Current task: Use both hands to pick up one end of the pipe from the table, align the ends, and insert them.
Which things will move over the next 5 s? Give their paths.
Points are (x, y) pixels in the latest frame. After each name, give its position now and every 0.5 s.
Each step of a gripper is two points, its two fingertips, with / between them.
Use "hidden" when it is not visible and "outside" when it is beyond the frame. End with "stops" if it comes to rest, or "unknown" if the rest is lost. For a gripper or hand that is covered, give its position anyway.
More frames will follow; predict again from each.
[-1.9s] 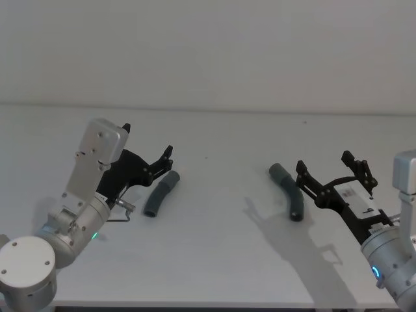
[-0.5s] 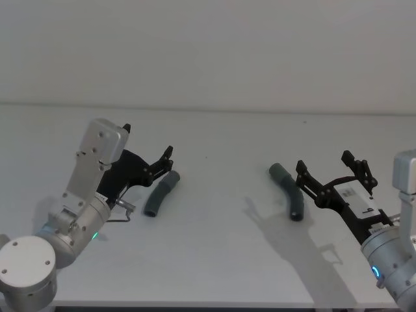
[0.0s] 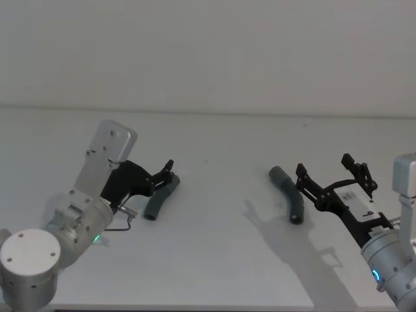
robot's left gripper: (131, 139)/(169, 161) (130, 146)/(167, 168) (131, 150)/(166, 172) (134, 153)/(168, 175) (136, 158)/(169, 178) (136, 163)/(169, 182) (141, 165)/(173, 183) (144, 167)/(176, 184) (147, 167)/(178, 186) (147, 170)/(178, 190) (150, 174)/(174, 189)

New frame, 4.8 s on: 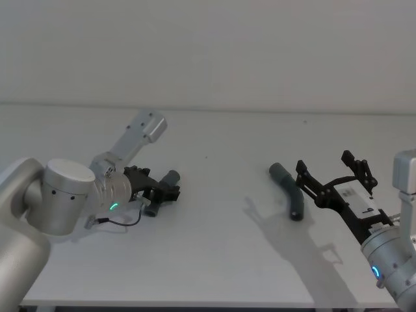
robot's left gripper: (148, 172)/(176, 191) (155, 178)/(169, 187) stops
robot's right gripper: (302, 170)/(345, 159) (302, 170)/(345, 159) (302, 170)/(345, 159) (302, 170)/(345, 159) (303, 176)/(346, 164) (306, 181)/(346, 165) (299, 184)/(336, 165) (285, 192)/(320, 172) (278, 199)/(311, 181) (274, 203)/(305, 186) (273, 201)/(304, 185)

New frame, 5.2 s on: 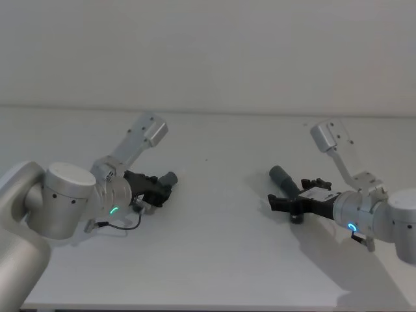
bent gray pipe with white connector: (157, 189) (157, 189) (157, 189) (157, 187) (156, 179) (154, 167) (155, 158) (164, 160) (170, 166) (173, 177) (179, 186)
bent gray pipe with wide socket: (289, 193) (289, 193) (289, 193) (289, 193) (290, 189) (290, 182) (291, 179) (296, 187) (300, 199) (295, 212) (289, 220)
robot's left gripper: (156, 179)/(167, 186) (156, 179)/(167, 186) (156, 179)/(167, 186) (156, 179)/(167, 186) (156, 179)/(167, 186) (153, 172)/(165, 180) (151, 144)/(163, 152) (160, 140)/(172, 149) (171, 154)/(181, 165) (177, 165)/(184, 178) (183, 173)/(189, 187)
robot's right gripper: (273, 201)/(305, 185) (274, 203)/(306, 189) (277, 203)/(303, 191) (285, 200)/(296, 195) (287, 200)/(296, 195) (286, 197)/(295, 193) (288, 179)/(297, 174) (293, 182)/(301, 175) (298, 203)/(304, 194) (294, 217)/(299, 207) (287, 225)/(291, 214)

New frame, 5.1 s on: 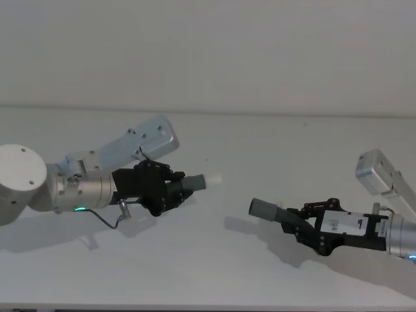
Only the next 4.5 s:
bent gray pipe with white connector: (180, 188) (184, 193) (187, 196) (192, 198) (194, 198) (194, 198) (195, 197) (196, 197) (197, 198) (198, 201)
bent gray pipe with wide socket: (287, 221) (283, 221) (281, 220) (279, 219) (277, 216) (274, 213) (271, 209) (269, 207) (270, 208) (270, 212)
robot's left gripper: (184, 175)/(189, 189) (188, 182)/(193, 197) (192, 185)/(196, 200) (197, 186)/(200, 201) (199, 186)/(203, 201) (200, 187)/(203, 202) (200, 188)/(203, 203) (202, 189)/(205, 204) stops
robot's right gripper: (286, 225)/(290, 215) (282, 224)/(286, 214) (279, 224)/(283, 214) (277, 224)/(281, 214) (275, 222)/(279, 212) (272, 219)/(276, 209) (268, 217)/(273, 207) (266, 214)/(270, 204) (262, 214)/(266, 204) (260, 215)/(264, 205)

